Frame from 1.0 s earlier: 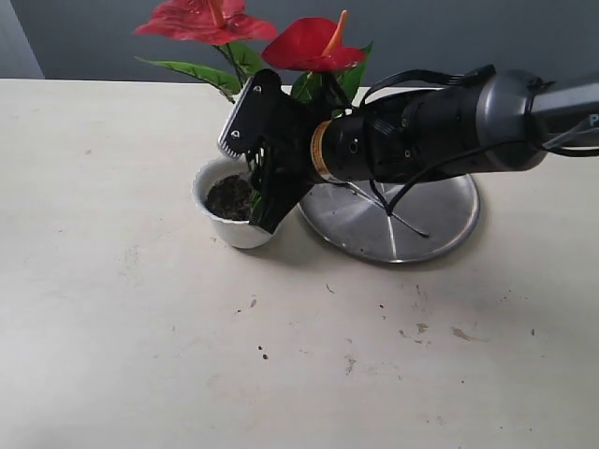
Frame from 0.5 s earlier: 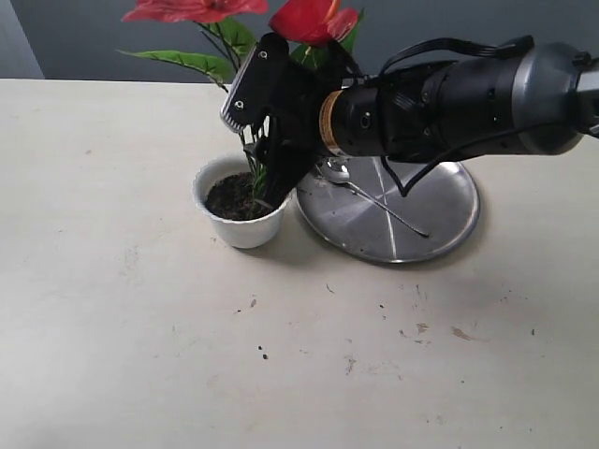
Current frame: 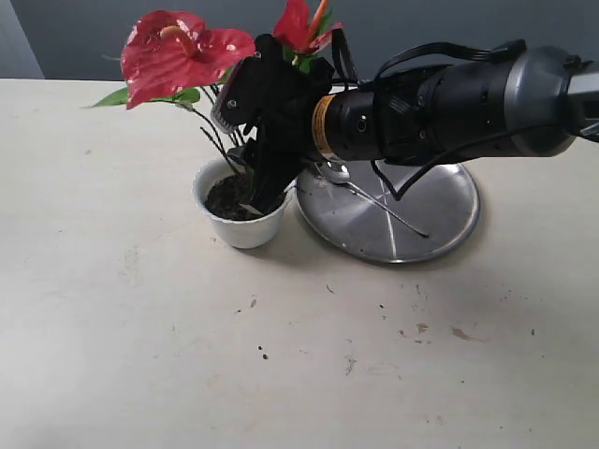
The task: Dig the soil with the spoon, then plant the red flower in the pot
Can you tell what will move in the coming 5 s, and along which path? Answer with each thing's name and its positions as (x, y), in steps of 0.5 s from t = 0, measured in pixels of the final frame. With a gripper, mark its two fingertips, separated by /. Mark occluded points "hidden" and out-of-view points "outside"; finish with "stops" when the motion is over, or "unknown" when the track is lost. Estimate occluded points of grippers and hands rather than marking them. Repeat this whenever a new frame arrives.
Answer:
red flower with green leaves: (230, 94) (225, 94) (209, 111) (231, 98) (224, 92) stops
robot's right gripper: (234, 154)/(252, 119) (225, 148)/(233, 134) (223, 185)/(231, 174) (228, 186)/(254, 153) (226, 123)/(257, 86) (428, 127)/(428, 127) outside outside outside outside outside

